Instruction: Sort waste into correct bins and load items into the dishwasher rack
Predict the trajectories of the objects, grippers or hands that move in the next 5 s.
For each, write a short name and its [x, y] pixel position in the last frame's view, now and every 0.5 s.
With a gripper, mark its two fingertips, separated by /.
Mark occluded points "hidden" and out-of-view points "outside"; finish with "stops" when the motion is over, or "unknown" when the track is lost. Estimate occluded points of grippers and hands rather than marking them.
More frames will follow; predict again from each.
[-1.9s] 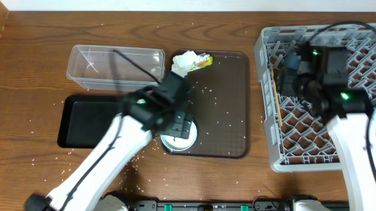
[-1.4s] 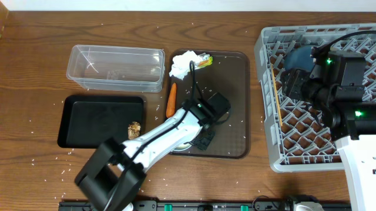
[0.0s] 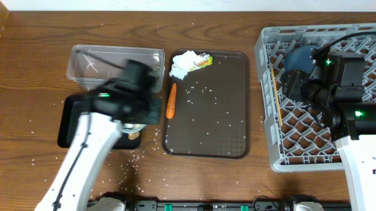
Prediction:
light blue bowl: [131, 115] [110, 109] [110, 113] [111, 114] [117, 117] [130, 92] [184, 62] [252, 70] [274, 75] [280, 76] [278, 87]
white rice: [131, 118] [107, 123] [108, 132] stops
robot's left gripper: [150, 114]/[151, 114] [113, 101]/[113, 100] [114, 108]/[114, 108] [116, 111]/[116, 111] [118, 113]/[118, 113] [138, 97]/[138, 97] [199, 60]/[199, 60] [267, 72]/[267, 72] [286, 77]/[287, 77] [291, 75]/[291, 75] [286, 79]/[295, 81]
robot's right gripper: [282, 77]/[299, 81] [283, 77]/[299, 81] [283, 77]/[299, 81] [283, 77]/[299, 81] [282, 78]/[298, 82] [282, 79]/[298, 83] [317, 81]/[333, 92] [320, 86]/[336, 98] [320, 89]/[335, 101] stops

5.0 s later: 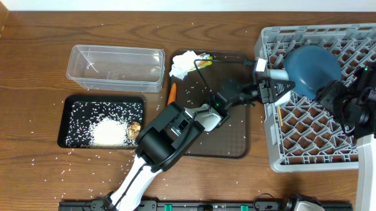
yellow-green foil wrapper: [199, 62] [199, 62] hidden [199, 62] [199, 62] [199, 62] hidden hidden hidden hidden [134, 66]
crumpled white napkin: [184, 64] [184, 64] [184, 64] [184, 64] [184, 64] hidden [184, 64] hidden hidden [189, 91] [189, 91]
robot's left gripper: [286, 79]/[295, 81] [248, 77]/[269, 77] [196, 75]/[223, 78] [125, 90]/[158, 90] [152, 56]/[182, 65] [197, 58]/[216, 74] [208, 65]/[211, 67] [203, 70]/[204, 70] [199, 68]/[199, 68] [136, 50]/[137, 50] [125, 49]/[136, 43]
robot's right gripper: [319, 91]/[334, 103] [318, 92]/[334, 104] [295, 85]/[307, 90] [220, 76]/[236, 71] [232, 74]/[250, 71] [297, 89]/[323, 92] [288, 94]/[313, 98] [288, 96]/[312, 99] [288, 94]/[311, 98] stops

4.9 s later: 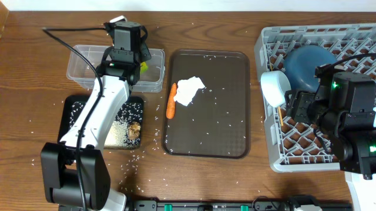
yellow-green foil wrapper: [133, 64] [139, 71] stops
crumpled white napkin: [189, 91] [189, 91] [189, 91] [189, 92] [177, 74] [159, 74] [141, 73] [134, 74] stops
orange carrot: [172, 101] [172, 101] [172, 101] [172, 101] [172, 101] [172, 101] [172, 101] [172, 101] [175, 100] [178, 100] [163, 105]
robot's left gripper: [130, 46]/[131, 45] [155, 61]/[171, 61] [182, 79]/[197, 90] [192, 91]/[193, 92] [168, 61]/[169, 62] [124, 49]/[144, 51] [162, 87]/[178, 94] [168, 104]/[183, 109] [172, 103]/[185, 107] [176, 102]/[188, 104] [178, 104]/[186, 105]

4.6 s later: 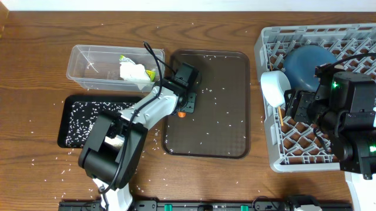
orange carrot: [179, 100] [160, 107] [140, 114] [122, 119] [116, 123] stops
robot's left gripper: [176, 103]/[188, 104] [177, 105]/[185, 106] [146, 115]/[154, 116] [112, 132]/[121, 129] [102, 128]/[120, 119] [77, 112]/[115, 106] [67, 125]/[109, 121] stops
robot's right gripper: [286, 93]/[310, 97] [286, 94]/[310, 97] [286, 94]/[310, 97] [286, 94]/[310, 97] [285, 92]/[309, 95] [270, 109]/[303, 98] [267, 114]/[298, 102] [270, 108]/[306, 91] [255, 135]/[286, 119] [253, 131]/[282, 117] [252, 132]/[282, 117]

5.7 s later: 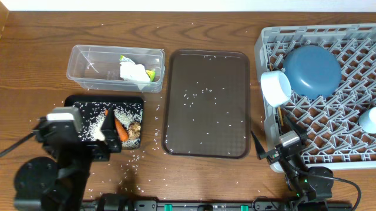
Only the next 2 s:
robot's left gripper: [70, 110]/[113, 109] [97, 119]/[133, 124] [111, 119]/[142, 123] stops

